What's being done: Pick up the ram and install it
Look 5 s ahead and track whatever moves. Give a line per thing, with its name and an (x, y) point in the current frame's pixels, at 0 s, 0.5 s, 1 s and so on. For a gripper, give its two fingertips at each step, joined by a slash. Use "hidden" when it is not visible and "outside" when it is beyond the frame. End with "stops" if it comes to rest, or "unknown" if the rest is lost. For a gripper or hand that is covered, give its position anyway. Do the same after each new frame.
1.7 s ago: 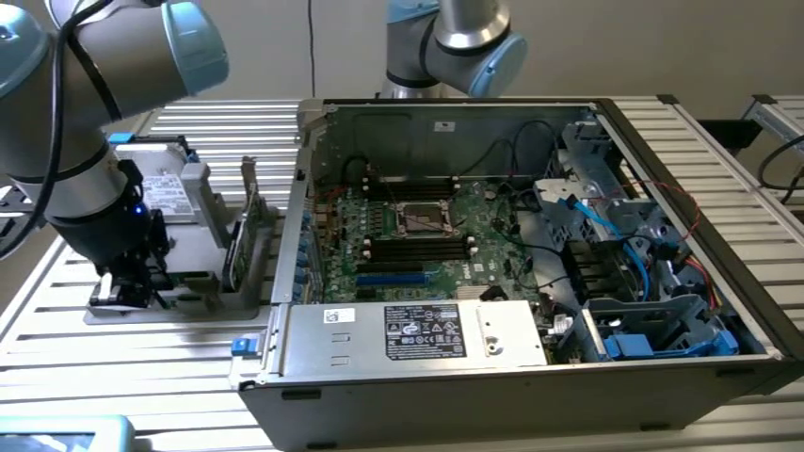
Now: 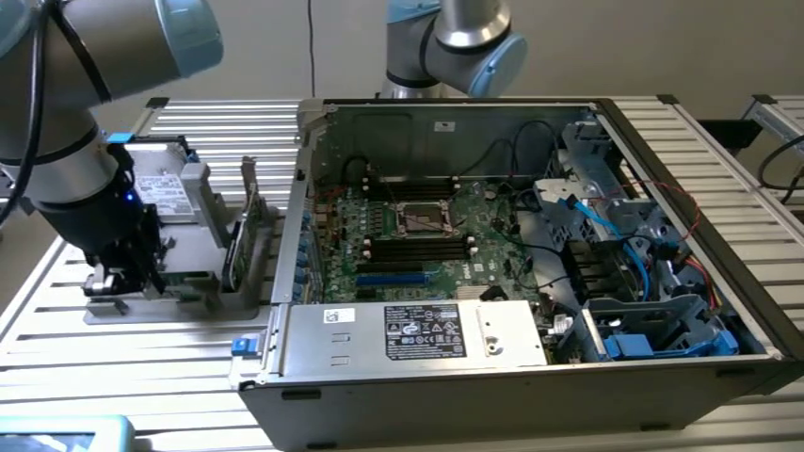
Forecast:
green RAM stick: (147, 293) (138, 280) (129, 268) (120, 256) (124, 244) (131, 230) (139, 215) (148, 201) (163, 187) (182, 178) (208, 178)
gripper: (153, 290)/(152, 292) (146, 279)/(145, 281) (138, 267)/(137, 270) (135, 254)/(134, 257) (142, 241)/(141, 244) (150, 227)/(149, 229) (159, 212)/(157, 214) (170, 196)/(168, 198) (183, 179)/(182, 181) (207, 173)/(206, 176) (232, 173)/(231, 175)

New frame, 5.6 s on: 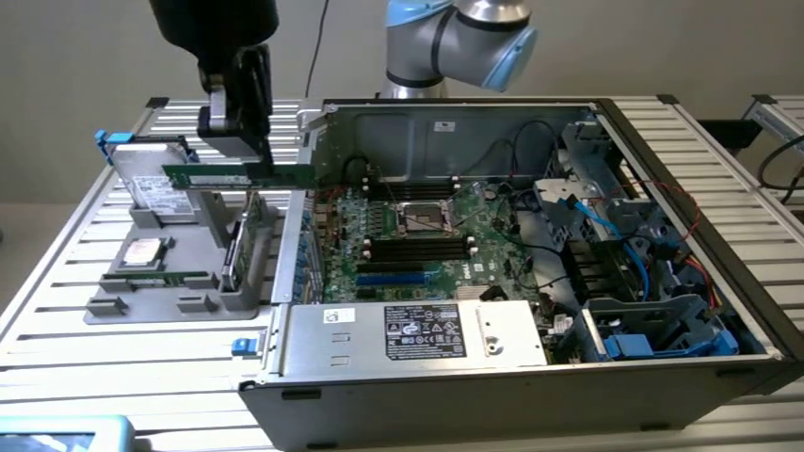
green RAM stick: (239, 177) (266, 178) (291, 179) (317, 180) (342, 179) (363, 175) (381, 171) (396, 168) (406, 165) (410, 163) (412, 161)
gripper: (263, 172)/(263, 175) (289, 173)/(289, 176) (315, 175)/(315, 178) (341, 176)/(340, 179) (366, 176)/(366, 179) (387, 172)/(387, 174) (403, 167)/(403, 169) (417, 163)/(417, 165) (426, 161)/(427, 163) stops

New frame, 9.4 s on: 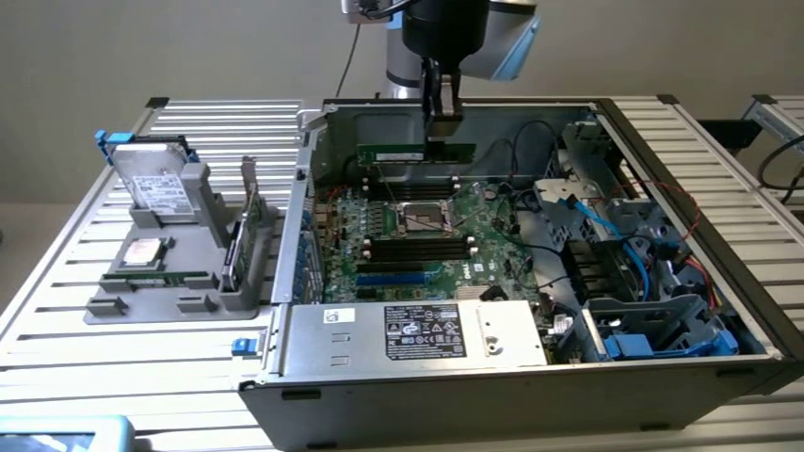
green RAM stick: (416, 154) (418, 156) (418, 157) (418, 159) (419, 165) (420, 170) (420, 174) (420, 177) (420, 181) (420, 185) (420, 189)
gripper: (433, 150)/(433, 152) (434, 152)/(435, 154) (435, 153)/(435, 155) (435, 156)/(435, 158) (435, 162)/(435, 164) (435, 167)/(436, 169) (435, 171)/(436, 173) (435, 173)/(435, 175) (434, 178)/(435, 179) (434, 182)/(435, 183) (435, 186)/(435, 187)

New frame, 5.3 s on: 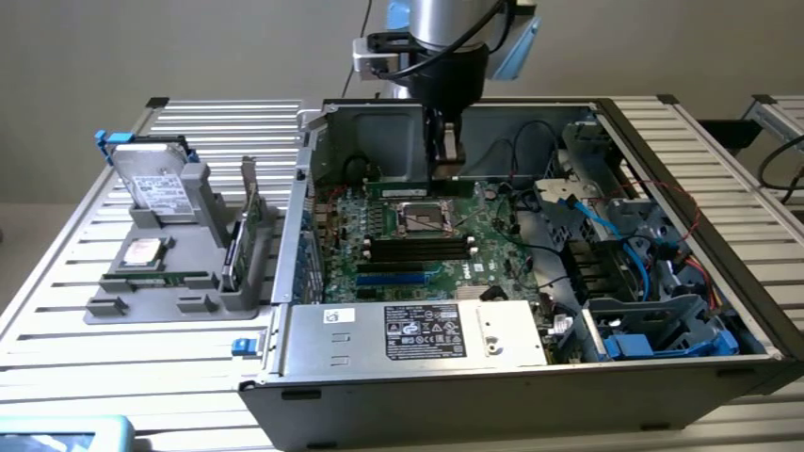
green RAM stick: (421, 191) (421, 195) (422, 199) (422, 203) (422, 208) (422, 212) (422, 215) (422, 217) (422, 220) stops
gripper: (435, 188)/(435, 189) (435, 191)/(435, 193) (436, 196)/(436, 198) (436, 200)/(436, 202) (436, 205)/(436, 207) (436, 209)/(436, 211) (435, 212)/(436, 214) (435, 215)/(436, 217) (435, 218)/(436, 219) stops

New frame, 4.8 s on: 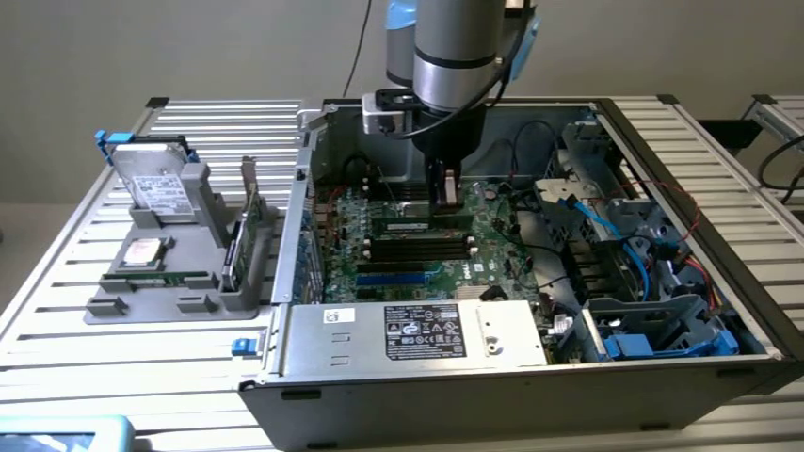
green RAM stick: (422, 225) (422, 227) (422, 228) (422, 230) (422, 232) (422, 234) (422, 236) stops
gripper: (436, 222)/(436, 224) (435, 226)/(436, 228) (436, 229)/(436, 230) (436, 229)/(436, 231) (436, 230)/(436, 232) (435, 232)/(436, 234) (435, 234)/(435, 236) stops

